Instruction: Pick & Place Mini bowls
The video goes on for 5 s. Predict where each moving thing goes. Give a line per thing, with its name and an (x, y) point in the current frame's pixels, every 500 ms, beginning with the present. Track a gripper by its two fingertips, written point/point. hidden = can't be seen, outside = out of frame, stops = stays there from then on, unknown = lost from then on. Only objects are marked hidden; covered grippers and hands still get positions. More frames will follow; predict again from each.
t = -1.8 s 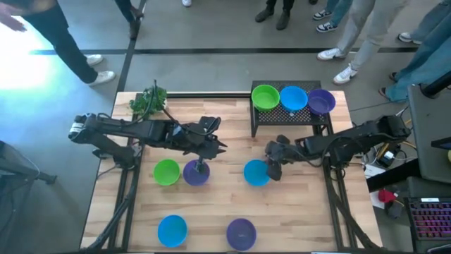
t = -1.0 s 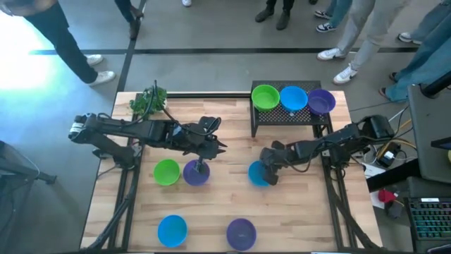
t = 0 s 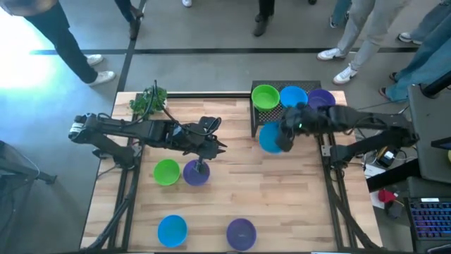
blue mini bowl: (273, 138) (290, 98) stops
robot's left gripper: (226, 146)/(225, 149) (226, 146)/(225, 149) (226, 146)/(225, 149) (226, 146)/(225, 149) (226, 146)/(225, 149) (226, 146)/(225, 149) (226, 146)/(225, 149) (225, 147)/(224, 150) (225, 147)/(224, 150) (215, 148)/(214, 151) (203, 156)/(202, 159)
robot's right gripper: (277, 127)/(277, 127) (299, 91)/(299, 91) (305, 85)/(305, 85) (304, 90)/(304, 90) (304, 90)/(304, 90) (300, 87)/(304, 85) (304, 87)/(307, 85) (305, 93)/(306, 92) (305, 90)/(306, 90) (301, 97)/(302, 97) (284, 123)/(285, 122)

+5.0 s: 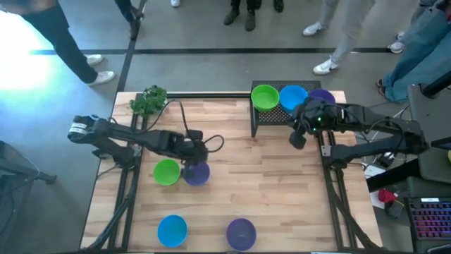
purple mini bowl: (197, 172) (197, 172) (197, 172) (203, 172) (219, 171) (235, 171) (245, 171) stops
robot's left gripper: (203, 156)/(202, 159) (200, 155)/(200, 158) (199, 158)/(199, 161) (198, 160)/(198, 161) (214, 156)/(214, 156) (241, 155)/(241, 155) (248, 160)/(248, 160) (247, 160)/(247, 161) (249, 154)/(249, 157) (235, 131)/(236, 135) (218, 122)/(219, 126)
robot's right gripper: (284, 123)/(285, 122) (280, 130)/(280, 129) (280, 129)/(280, 128) (280, 129)/(280, 128) (279, 129)/(279, 128) (278, 128)/(279, 127) (278, 128)/(279, 127) (278, 128)/(279, 127) (278, 128)/(279, 127) (274, 145)/(274, 144) (266, 153)/(266, 151)

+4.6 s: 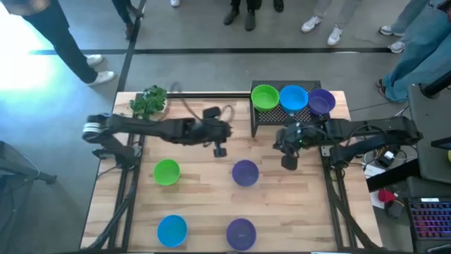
purple mini bowl: (245, 173) (245, 173) (245, 173) (246, 173) (248, 173) (254, 175) (263, 159) (282, 133) (303, 110) (316, 99) (320, 98)
robot's left gripper: (231, 128)/(232, 131) (216, 122)/(217, 125) stops
robot's right gripper: (273, 148)/(273, 147) (264, 154)/(264, 152) (256, 164)/(256, 158) (255, 167)/(255, 162) (254, 169)/(254, 164) (253, 165)/(253, 165) (265, 148)/(265, 148) (292, 121)/(292, 120) (318, 101)/(318, 101) (330, 91)/(330, 91) (336, 93)/(336, 93)

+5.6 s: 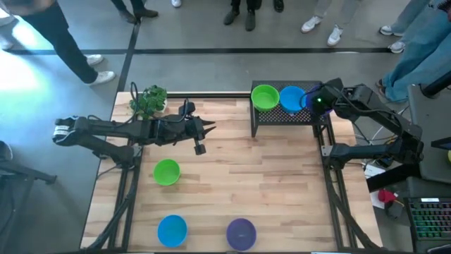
green mini bowl: (166, 172) (166, 172) (166, 172) (166, 172) (166, 172) (166, 172) (166, 172) (166, 172) (167, 173) (170, 175) (185, 173)
robot's left gripper: (215, 123)/(216, 126) (215, 123)/(216, 126) (215, 123)/(216, 126) (215, 123)/(216, 126) (214, 123)/(215, 127) (197, 141)/(197, 144) (183, 156)/(182, 159) (176, 160)/(176, 163) (176, 162)/(176, 164) (176, 164)/(176, 165) (187, 161)/(187, 162)
robot's right gripper: (334, 96)/(334, 96) (334, 95)/(334, 95) (332, 95)/(335, 94) (330, 96)/(335, 95) (327, 98)/(329, 97) (312, 103)/(312, 103) (299, 114)/(299, 114) stops

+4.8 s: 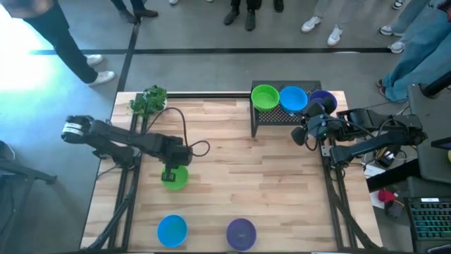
green mini bowl: (175, 177) (199, 168) (211, 167) (223, 167) (230, 167) stops
robot's left gripper: (179, 164)/(179, 164) (201, 154)/(201, 154) (226, 150)/(226, 150) (232, 154)/(232, 154) (232, 154)/(232, 154) (233, 150)/(233, 153) (230, 137)/(230, 140) (213, 129)/(213, 132) (208, 129)/(208, 132) stops
robot's right gripper: (296, 114)/(296, 114) (296, 114)/(296, 114) (296, 114)/(296, 114) (296, 114)/(296, 114) (296, 114)/(296, 114) (295, 114)/(295, 114) (277, 125)/(277, 125) (256, 145)/(256, 145) (248, 152)/(249, 150) (240, 157)/(240, 153) (237, 155)/(238, 152)

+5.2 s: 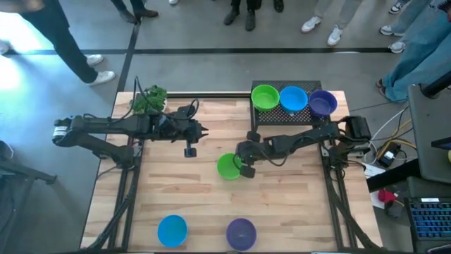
green mini bowl: (230, 167) (233, 165) (235, 163) (238, 162) (248, 134) (258, 106) (263, 91) (263, 93) stops
robot's right gripper: (238, 157)/(238, 154) (237, 158)/(238, 156) (237, 159)/(237, 159) (238, 149)/(238, 149) (255, 106)/(255, 105) (275, 75)/(275, 75) (269, 81)/(269, 81) (270, 84)/(270, 84) (269, 85)/(271, 83) (269, 82)/(272, 78) (272, 85)/(275, 82)

